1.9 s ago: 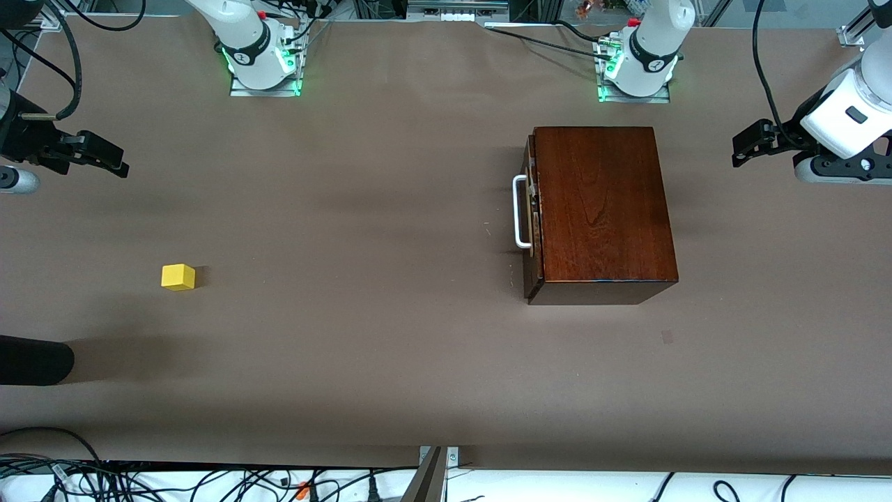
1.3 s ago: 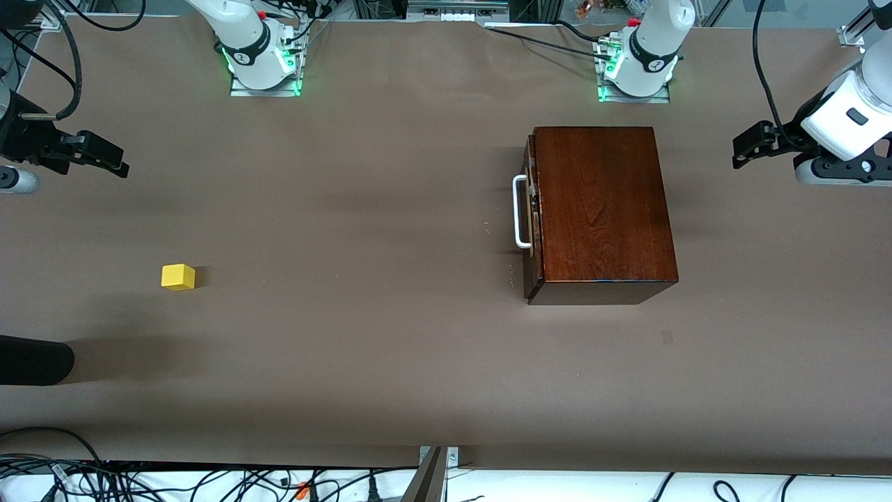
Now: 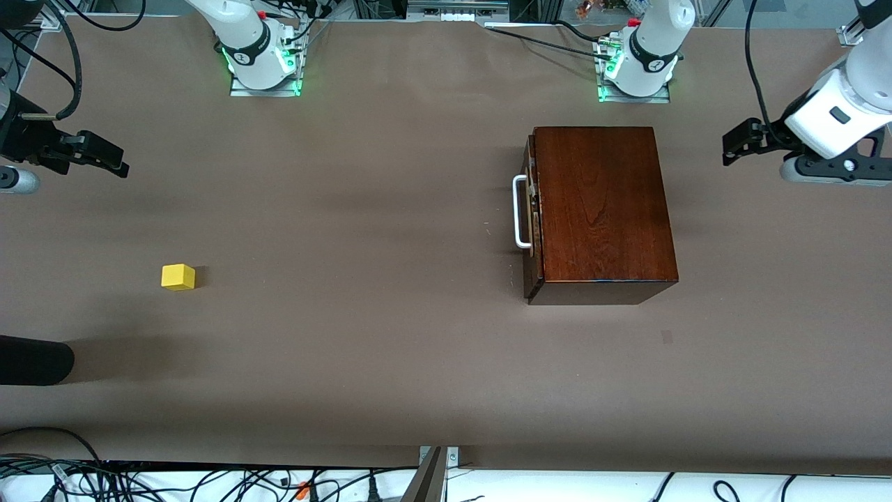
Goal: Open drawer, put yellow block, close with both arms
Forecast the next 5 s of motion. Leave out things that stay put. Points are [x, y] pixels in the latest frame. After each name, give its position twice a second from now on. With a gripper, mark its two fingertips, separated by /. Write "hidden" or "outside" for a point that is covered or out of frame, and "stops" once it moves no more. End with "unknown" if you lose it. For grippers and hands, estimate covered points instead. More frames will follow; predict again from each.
wooden drawer with white handle: [569, 212] [569, 212] [569, 212] [569, 212] [569, 212] [569, 212] [569, 212] [566, 212] [557, 212] [545, 212] [531, 212]
robot's left gripper: [732, 157]/[790, 160] [650, 152]/[703, 165] [554, 170]/[600, 185] [500, 186]/[543, 193] [491, 201]/[531, 204] [488, 210]/[527, 210] [483, 215]/[522, 213] [478, 216]/[516, 213] [470, 217]/[509, 213] [454, 215]/[493, 211] [441, 214]/[480, 211]

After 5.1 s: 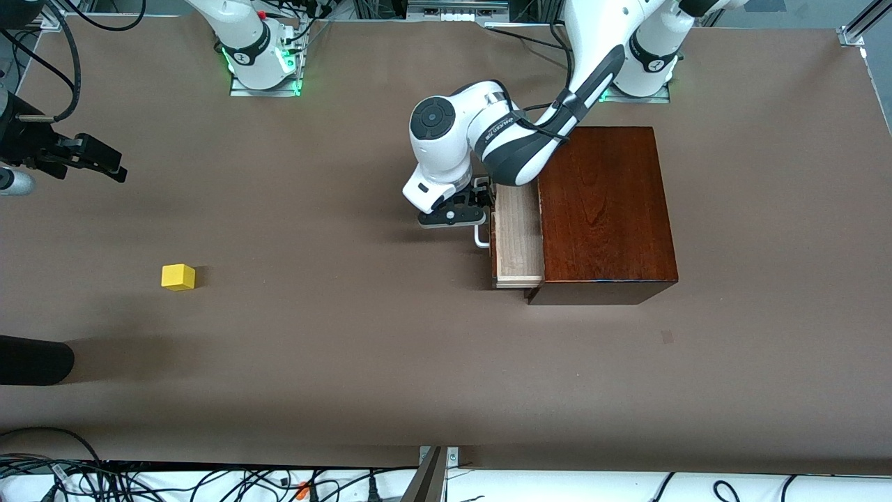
yellow block: [178, 278] [178, 278] [178, 278] [178, 278] [178, 278] [178, 278] [156, 264] [130, 248] [189, 225] [288, 196] [417, 169]
robot's left gripper: [440, 214]/[479, 211] [442, 212]/[482, 208] [518, 191]/[569, 188] [676, 197]/[734, 200] [740, 179]/[801, 181] [741, 169]/[800, 172] [742, 165]/[801, 168] [740, 157]/[798, 161] stops
robot's right gripper: [67, 174]/[122, 177] [41, 176]/[98, 181] [26, 226]/[82, 229] [80, 274]/[127, 275] [137, 286]/[177, 286] [158, 280]/[195, 280] [162, 280]/[185, 279] [121, 259]/[146, 258] [138, 218]/[165, 221] [279, 188]/[303, 201] [411, 159]/[425, 181]

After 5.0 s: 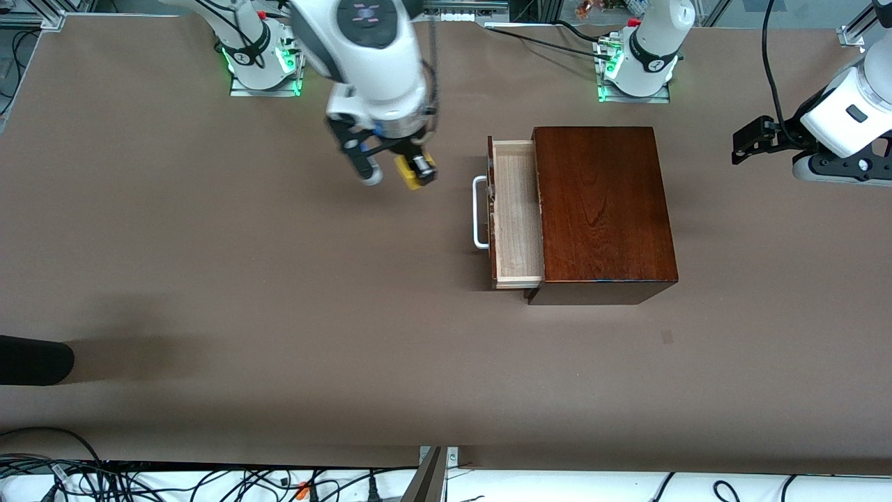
yellow block: [415, 169] [483, 172] [509, 180] [515, 189] stops
robot's left gripper: [741, 156]/[800, 160] [741, 156]/[799, 160] [741, 156]/[799, 160] [741, 156]/[799, 160] [741, 156]/[799, 160] [741, 156]/[800, 160] [741, 156]/[800, 160] [739, 155]/[798, 159] [681, 118]/[736, 130] [587, 124]/[630, 151] [496, 156]/[522, 195]
robot's right gripper: [408, 159]/[422, 181] [481, 162]/[485, 185] [508, 170]/[510, 192] [513, 179]/[515, 200] [511, 168]/[515, 204] [480, 138]/[490, 178] [353, 138]/[382, 178] [205, 144]/[250, 175] [97, 157]/[149, 174] [71, 170]/[125, 179] [68, 173]/[123, 178]

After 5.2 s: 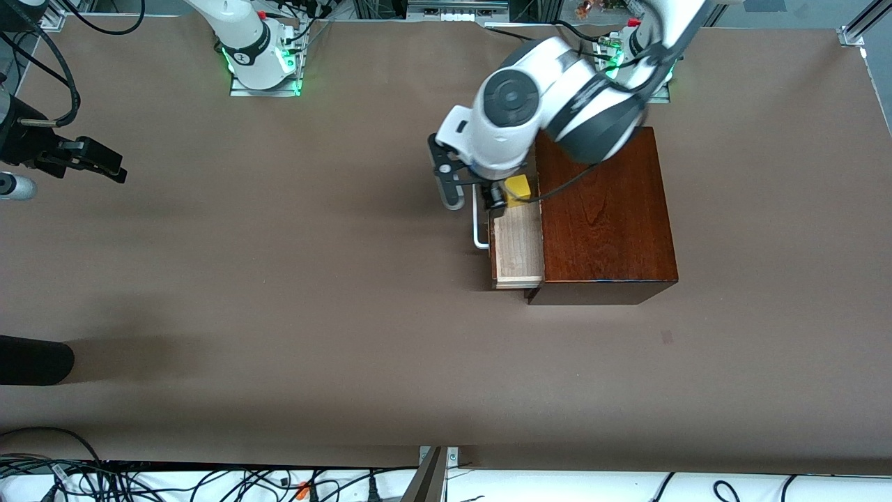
yellow block: [517, 190] [517, 190] [517, 190] [520, 190] [529, 190] [539, 191] hidden hidden hidden hidden hidden
wooden drawer with white handle: [530, 212] [530, 212] [530, 212] [532, 213] [543, 213] [560, 212] [569, 212] stops
robot's left gripper: [476, 168]/[490, 209] [462, 187]/[458, 225] [470, 191]/[463, 227] [482, 195]/[473, 232] [495, 194]/[488, 231] [510, 194]/[504, 233] [531, 207]/[529, 247] [532, 207]/[530, 247] [535, 207]/[533, 247] [534, 204]/[534, 245] [507, 170]/[533, 209]

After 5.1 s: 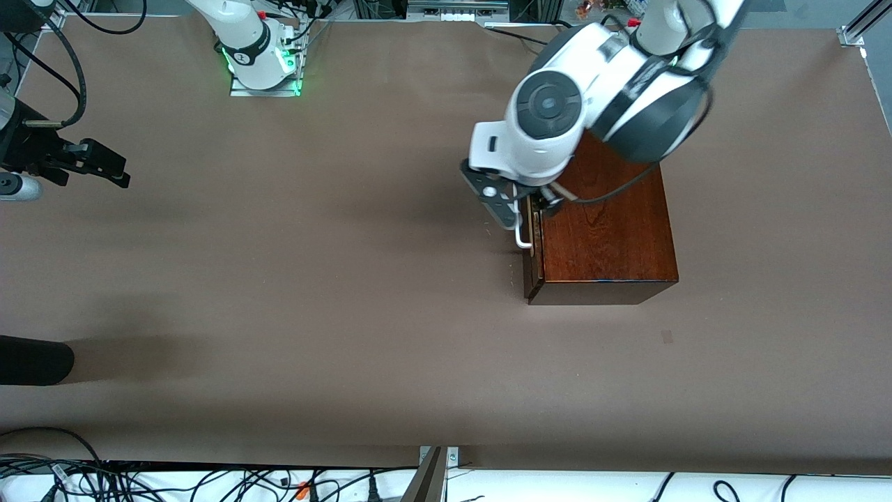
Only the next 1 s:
robot's left gripper: [510, 169]/[540, 206] [622, 185]/[671, 211] [722, 186]/[784, 195]

